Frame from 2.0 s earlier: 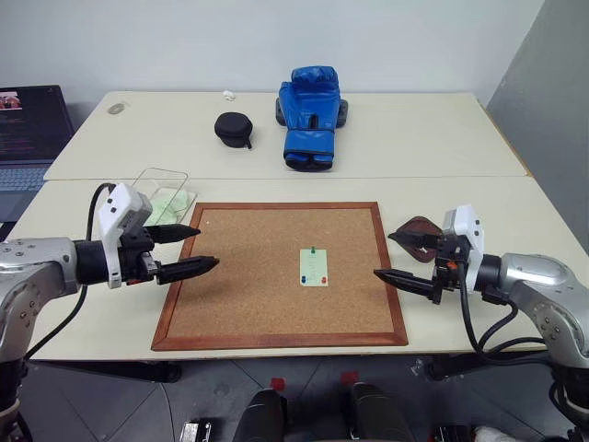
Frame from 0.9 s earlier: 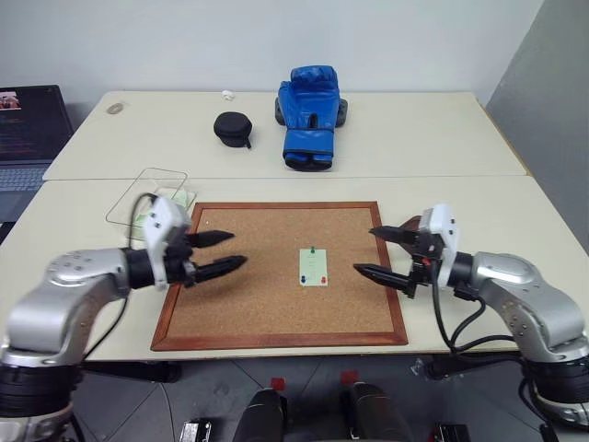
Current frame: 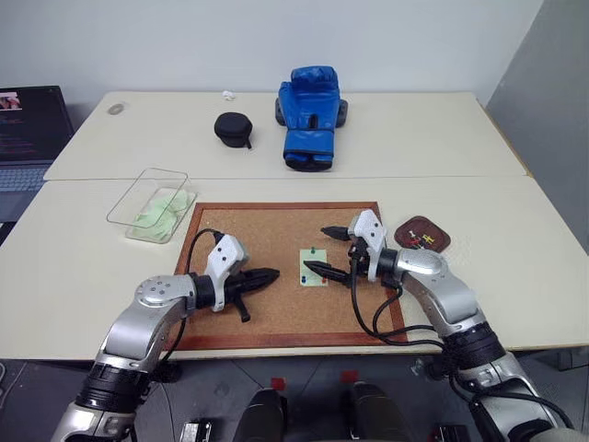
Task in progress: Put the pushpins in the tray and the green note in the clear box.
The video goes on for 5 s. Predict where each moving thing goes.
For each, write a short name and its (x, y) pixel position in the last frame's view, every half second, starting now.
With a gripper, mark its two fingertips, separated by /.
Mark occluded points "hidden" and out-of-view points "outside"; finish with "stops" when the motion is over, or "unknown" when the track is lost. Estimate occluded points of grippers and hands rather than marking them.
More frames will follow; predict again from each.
green pushpin: (313, 250) (315, 250) (315, 250) (315, 250) (314, 245) (332, 232) hidden hidden (425, 231) stops
right gripper: (320, 229)/(303, 262) (313, 235)/(298, 262) (309, 243)/(303, 253) (306, 246)/(306, 249) (305, 241)/(304, 245) (325, 227)/(324, 230) (413, 216)/(412, 219) (430, 217)/(425, 221) (433, 217)/(421, 223) (407, 228)/(396, 237) (366, 247)/(358, 260)

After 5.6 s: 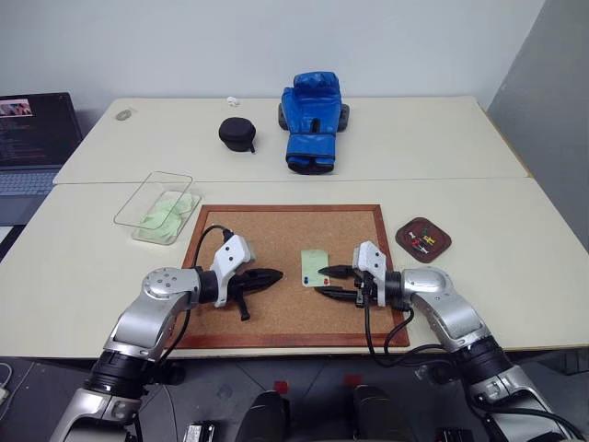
red pushpin: (327, 281) (327, 281) (325, 277) (327, 264) (366, 253) (404, 242) (418, 239) hidden (418, 239) stops
right gripper: (318, 271)/(314, 288) (317, 276)/(315, 283) (316, 274)/(315, 278) (319, 259)/(318, 263) (365, 243)/(360, 246) (411, 226)/(402, 230) (422, 218)/(410, 224) (375, 234)/(367, 246) (312, 265)/(308, 281) (295, 273)/(292, 285) (296, 276)/(295, 280)

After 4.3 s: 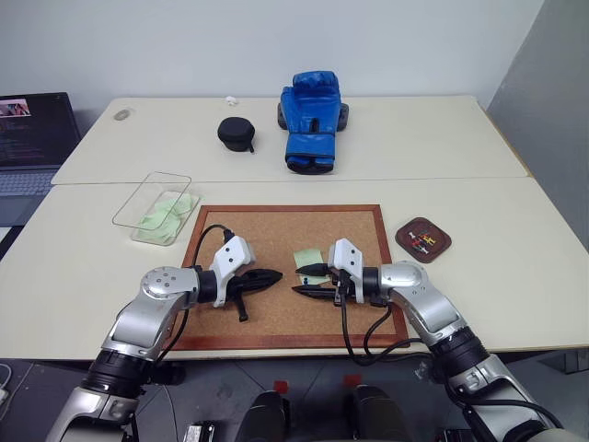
blue pushpin: (306, 281) (304, 280) (304, 278) (305, 268) (310, 245) hidden hidden hidden hidden hidden hidden
green paper note: (312, 267) (310, 267) (310, 266) (320, 268) (321, 263) (317, 244) (313, 235) (311, 235) (310, 236) (306, 238) (329, 239)
left gripper: (283, 273)/(283, 276) (281, 273)/(281, 276) (281, 273)/(281, 276) (282, 273)/(282, 276) (278, 247)/(285, 259) (276, 237)/(292, 254) (293, 228)/(312, 246) (302, 232)/(311, 240) (305, 234)/(308, 237) (300, 237)/(303, 239) (320, 233)/(324, 236)
right gripper: (294, 271)/(291, 287) (295, 275)/(294, 281) (296, 275)/(295, 278) (296, 265)/(295, 269) (302, 242)/(301, 245) (301, 215)/(300, 218) (294, 206)/(292, 210) (291, 207)/(289, 210) (290, 208)/(288, 212) (294, 208)/(292, 212) (389, 212)/(388, 215)

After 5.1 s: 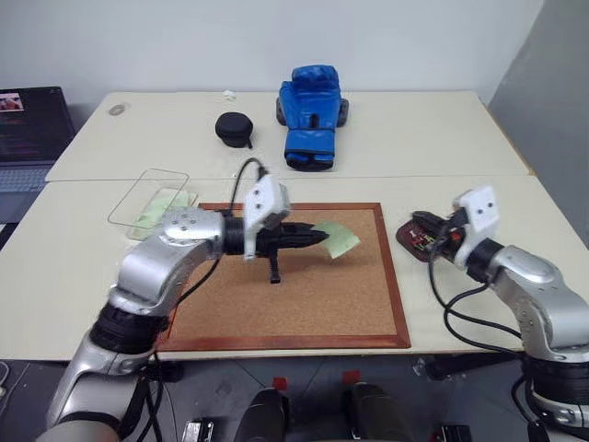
green paper note: (335, 239) (354, 256) (350, 255) (350, 254) (350, 254) (320, 230) (290, 206) (166, 180) (119, 180) (148, 193) (164, 202)
left gripper: (326, 232)/(329, 236) (346, 248)/(349, 251) (342, 246)/(345, 250) (342, 246)/(344, 250) (341, 246)/(344, 250) (312, 224)/(315, 227) (282, 202)/(286, 205) (157, 179)/(161, 180) (107, 173)/(119, 176) (128, 172)/(159, 178) (151, 178)/(194, 187)
right gripper: (413, 213)/(411, 215) (429, 214)/(428, 216) (426, 216)/(421, 219) (425, 215)/(416, 219) (427, 215)/(412, 221) (404, 209)/(388, 229) (381, 202)/(363, 237) (350, 188)/(333, 229) (343, 185)/(325, 226) (361, 191)/(336, 227) (380, 203)/(347, 230)

